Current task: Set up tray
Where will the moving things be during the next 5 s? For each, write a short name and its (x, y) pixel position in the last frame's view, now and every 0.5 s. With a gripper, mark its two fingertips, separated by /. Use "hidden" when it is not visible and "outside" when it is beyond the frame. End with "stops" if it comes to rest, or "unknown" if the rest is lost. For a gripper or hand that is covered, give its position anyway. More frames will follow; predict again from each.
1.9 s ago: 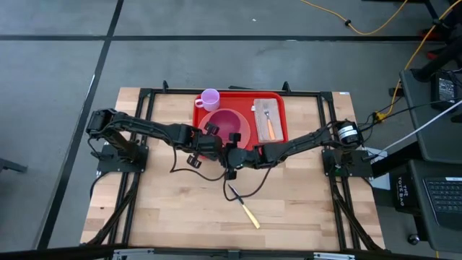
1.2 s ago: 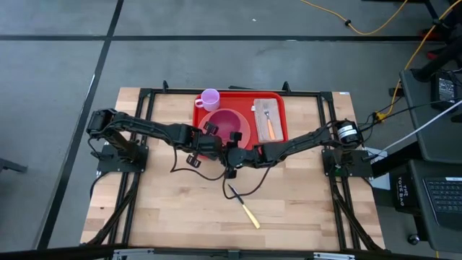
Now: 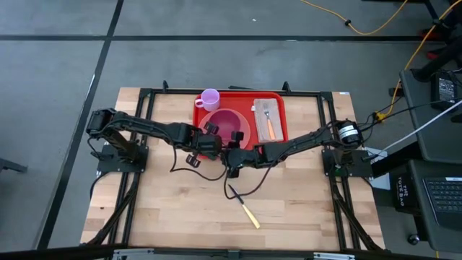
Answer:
spoon with teal handle: hidden hidden hidden hidden hidden hidden (217, 145) (217, 147) (215, 136) (232, 123) (244, 118)
robot's left gripper: (210, 144)/(210, 145) (212, 144)/(211, 145) (212, 144)/(211, 145) (212, 145)/(211, 145) (212, 147)/(211, 148) (212, 144)/(210, 149) (213, 143)/(211, 150) (209, 148)/(209, 149) (201, 158)/(201, 158) stops
robot's right gripper: (220, 154)/(221, 148) (220, 153)/(221, 146) (220, 151)/(221, 144) (220, 149)/(221, 143) (220, 147)/(221, 143) (220, 147)/(221, 143) (221, 147)/(222, 144) (223, 150)/(223, 146) (223, 140)/(224, 137) (235, 131)/(238, 128) (248, 129)/(251, 127)

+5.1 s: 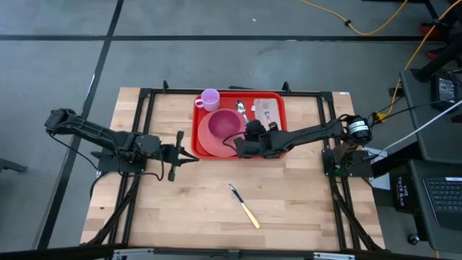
spoon with teal handle: (245, 118) (247, 120) (253, 114) (259, 108) (260, 113) (261, 118) stops
robot's right gripper: (248, 129)/(251, 127) (248, 131)/(252, 130) (258, 122)/(261, 121) (261, 115)/(264, 114) (261, 123)/(264, 123) (259, 125)/(262, 125) stops

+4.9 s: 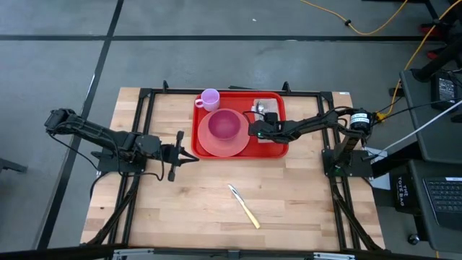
robot's right gripper: (259, 126)/(263, 126) (259, 126)/(262, 126) (257, 127)/(263, 127) (256, 126)/(262, 126) (258, 121)/(264, 121) (249, 124)/(254, 122) (245, 127)/(246, 126) (240, 138)/(241, 138) (248, 171)/(248, 171) (247, 209)/(247, 209) (250, 215)/(250, 214)

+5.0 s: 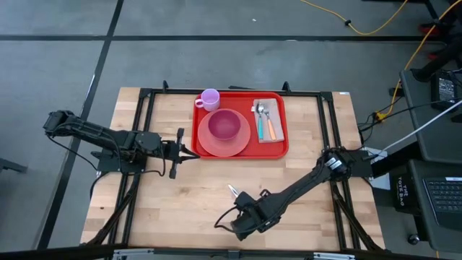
knife with yellow handle: (244, 207) (244, 207) (244, 207) (244, 207) (244, 207) (243, 206) (245, 202) (242, 196) (235, 203) (239, 195) (246, 177)
robot's right gripper: (250, 215)/(250, 214) (247, 214)/(250, 210) (246, 217)/(252, 211) (246, 217)/(252, 211) (245, 219)/(251, 213) (246, 217)/(248, 215) (249, 211)/(251, 209) (248, 205)/(250, 203) (239, 210)/(241, 207) (240, 200)/(242, 198) (246, 182)/(248, 180)

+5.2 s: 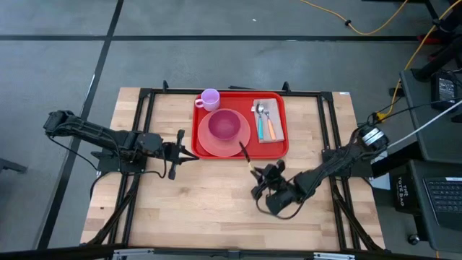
knife with yellow handle: (250, 168) (268, 142) (274, 124) (277, 117) (276, 118) stops
robot's right gripper: (251, 172)/(253, 170) (266, 148)/(268, 146) (271, 126)/(274, 125) (281, 125)/(283, 125) (276, 122)/(279, 121) (276, 126)/(278, 125) (275, 128)/(278, 128) (274, 129)/(278, 128) (274, 128)/(278, 128) (274, 124)/(278, 124) (270, 117)/(271, 116)

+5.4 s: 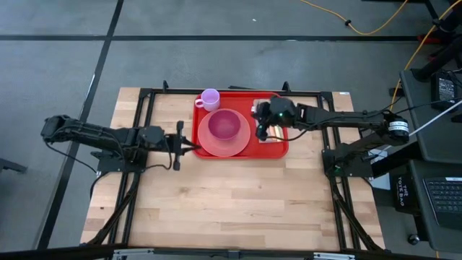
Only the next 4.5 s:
robot's left gripper: (201, 148)/(201, 148) (194, 144)/(194, 144) (185, 146)/(185, 146) (183, 144)/(183, 144) (184, 138)/(184, 138) (183, 134)/(183, 134) stops
robot's right gripper: (251, 116)/(251, 116) (248, 128)/(248, 128) (253, 135)/(253, 135) (273, 133)/(273, 133) (279, 141)/(279, 141) (285, 139)/(285, 139) stops

